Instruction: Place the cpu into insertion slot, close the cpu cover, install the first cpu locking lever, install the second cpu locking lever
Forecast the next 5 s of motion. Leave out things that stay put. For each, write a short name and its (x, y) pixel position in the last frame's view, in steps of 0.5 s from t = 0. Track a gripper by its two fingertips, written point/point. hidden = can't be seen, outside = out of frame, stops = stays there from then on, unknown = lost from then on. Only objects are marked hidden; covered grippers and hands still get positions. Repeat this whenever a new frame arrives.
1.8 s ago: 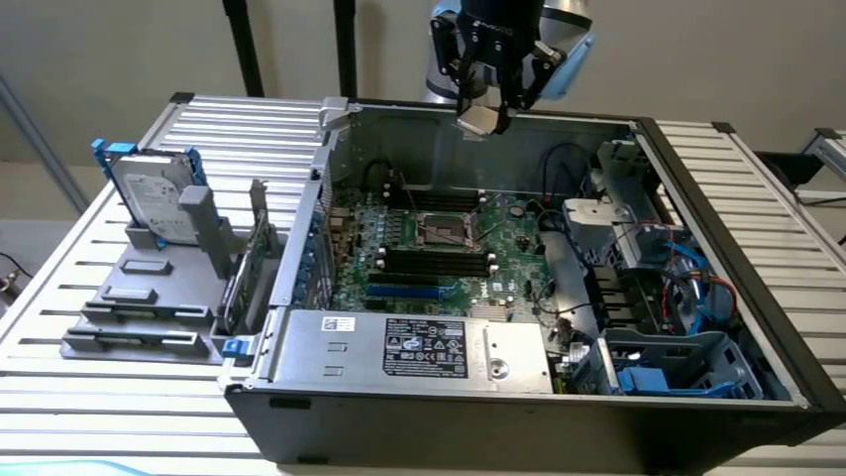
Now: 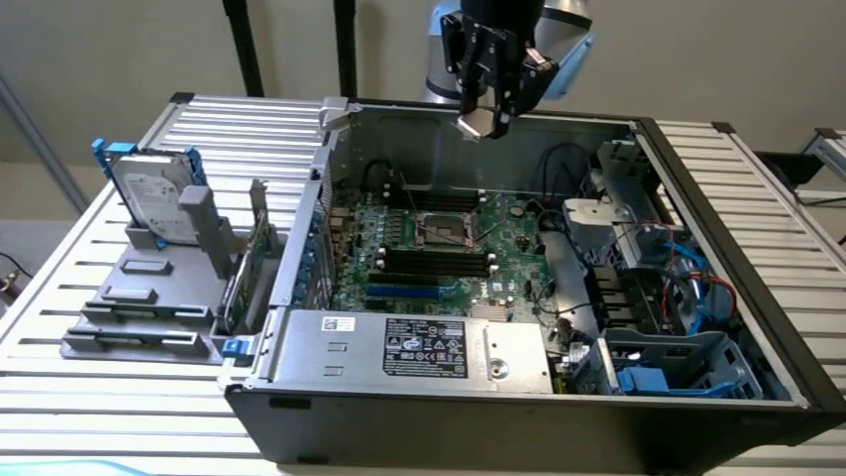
gripper: (497, 134)/(470, 116) (495, 136)/(470, 116) (493, 137)/(470, 116) (492, 138)/(470, 117) (490, 139)/(471, 117) (489, 140)/(471, 118) (487, 141)/(472, 118) (485, 142)/(473, 119) stops

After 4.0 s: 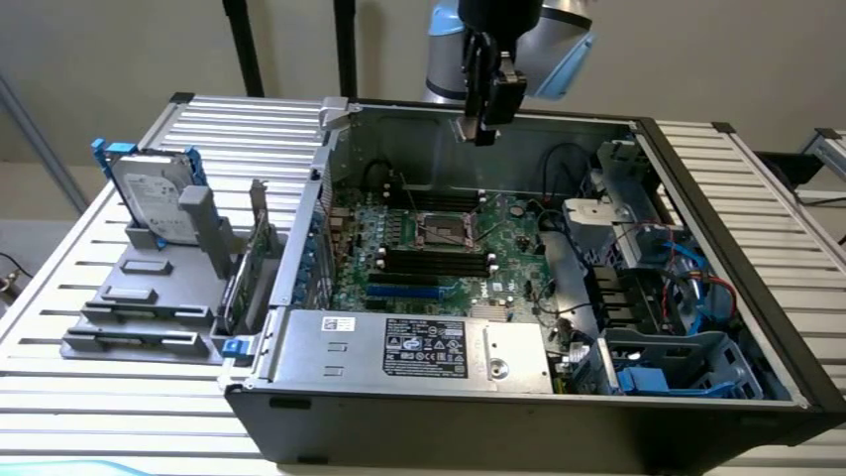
silver cpu chip: (476, 127) (476, 128) (473, 129) (469, 130) (464, 131) (461, 135) (460, 141) (460, 148) (458, 155) (455, 160) (453, 165)
gripper: (484, 142)/(474, 120) (482, 143)/(475, 120) (480, 144)/(476, 121) (474, 143)/(470, 121) (464, 144)/(461, 121) (461, 149)/(458, 127) (460, 155)/(458, 133) (458, 162)/(457, 139) (457, 168)/(456, 145) (456, 174)/(455, 151) (454, 179)/(453, 157)

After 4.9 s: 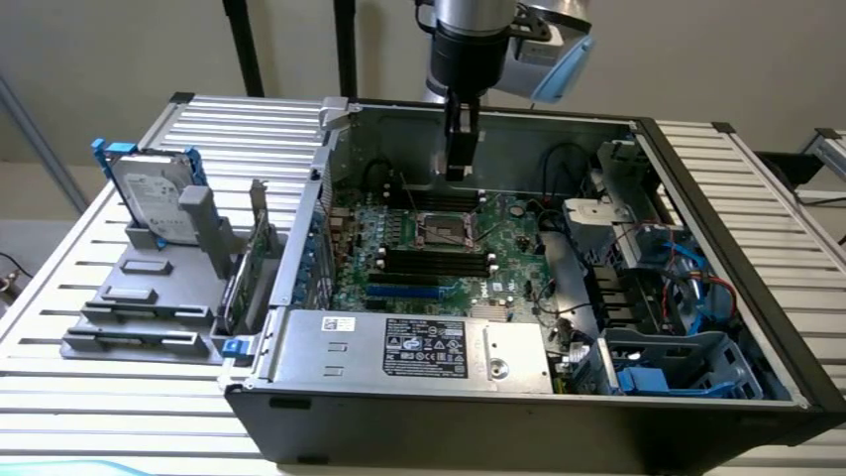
silver cpu chip: (453, 164) (452, 169) (451, 174) (451, 179) (451, 185) (451, 190) (450, 195) (450, 200) (449, 204) stops
gripper: (454, 178)/(453, 156) (453, 184)/(452, 161) (452, 189)/(451, 167) (452, 195)/(451, 172) (452, 200)/(450, 177) (452, 204)/(450, 181) (452, 210)/(451, 186) (452, 215)/(451, 191) (452, 220)/(450, 196) stops

